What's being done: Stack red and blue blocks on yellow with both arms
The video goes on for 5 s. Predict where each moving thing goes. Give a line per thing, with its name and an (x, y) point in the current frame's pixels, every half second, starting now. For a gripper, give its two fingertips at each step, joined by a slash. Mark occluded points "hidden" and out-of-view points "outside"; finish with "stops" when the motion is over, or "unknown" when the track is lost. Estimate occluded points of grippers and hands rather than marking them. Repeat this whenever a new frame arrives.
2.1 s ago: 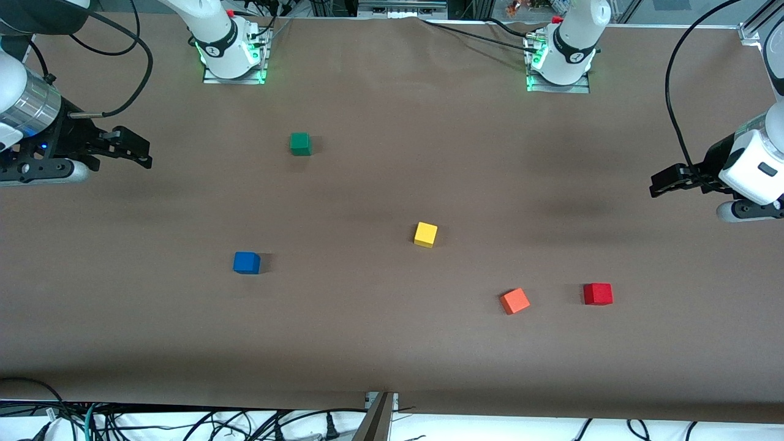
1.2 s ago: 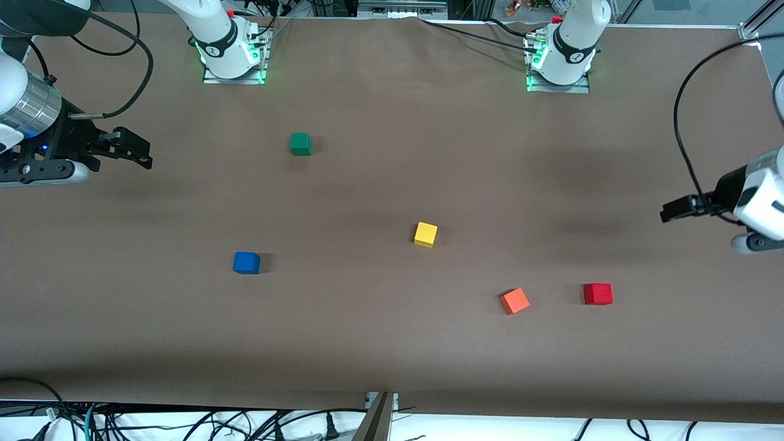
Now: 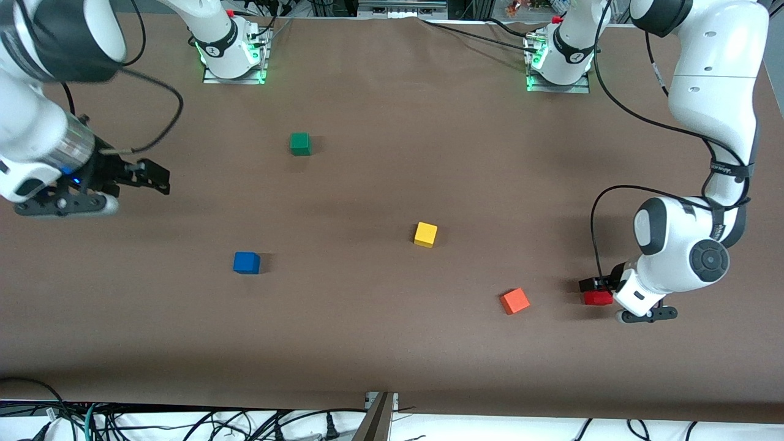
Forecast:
red block: (598, 294) (596, 294) (574, 296) (539, 289) (466, 252) (438, 234) (435, 232) (430, 230) stops
blue block: (246, 262) (246, 262) (246, 262) (246, 262) (246, 262) (246, 262) (246, 262) (245, 245) (275, 224) (295, 212) (293, 209)
robot's left gripper: (585, 287)/(617, 284) (579, 293)/(608, 291) (589, 301)/(608, 301) (521, 287)/(542, 292) (439, 249)/(459, 257) (423, 230)/(442, 239) (423, 226)/(442, 234) (420, 222)/(438, 229) (420, 223)/(439, 229) (419, 223)/(438, 229) (413, 227)/(442, 236)
robot's right gripper: (115, 188)/(162, 185) (150, 222)/(193, 220) (202, 255)/(238, 255) (218, 267)/(252, 267) (228, 266)/(256, 267) (234, 267)/(253, 267) (234, 268)/(253, 269) (228, 255)/(248, 255) (260, 227)/(282, 229) (287, 212)/(310, 215) (276, 212)/(299, 216)

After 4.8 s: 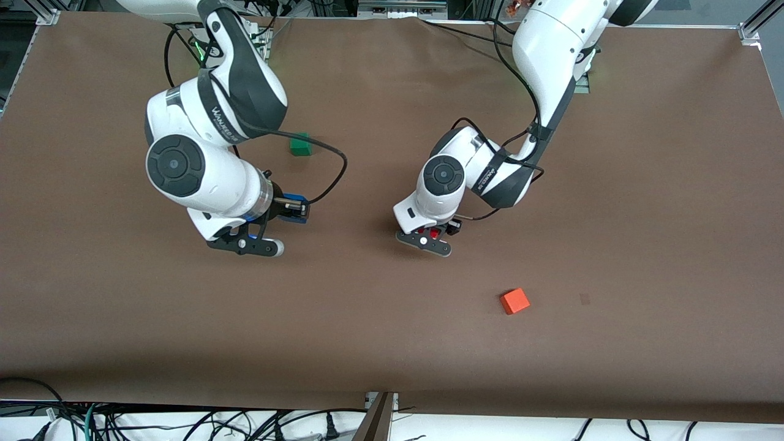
blue block: (294, 208) (293, 209) (321, 217) (350, 216) (376, 217) (394, 220) (412, 222) (429, 224) stops
robot's left gripper: (418, 224)/(438, 231) (424, 231)/(459, 239) (565, 277)/(609, 273) (659, 251)/(704, 238) (657, 233)/(703, 223) (661, 207)/(710, 199) (664, 193)/(710, 185) (657, 190)/(702, 182) stops
robot's right gripper: (278, 211)/(301, 214) (277, 212)/(301, 215) (305, 217)/(328, 221) (336, 214)/(358, 220) (366, 215)/(387, 221) (412, 218)/(431, 225) (419, 218)/(438, 225) (416, 220)/(435, 227) (415, 221)/(434, 228) (415, 223)/(433, 229) (409, 220)/(439, 231)

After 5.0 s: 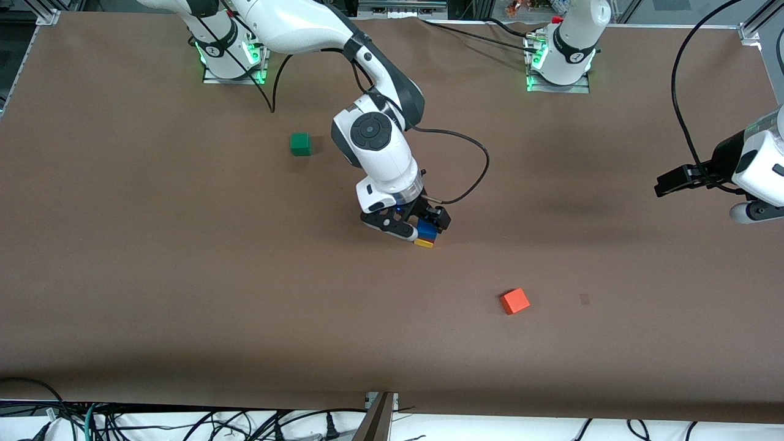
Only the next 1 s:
robot's right gripper: (409, 220)/(439, 231) (380, 228)/(414, 239) (291, 226)/(327, 240)

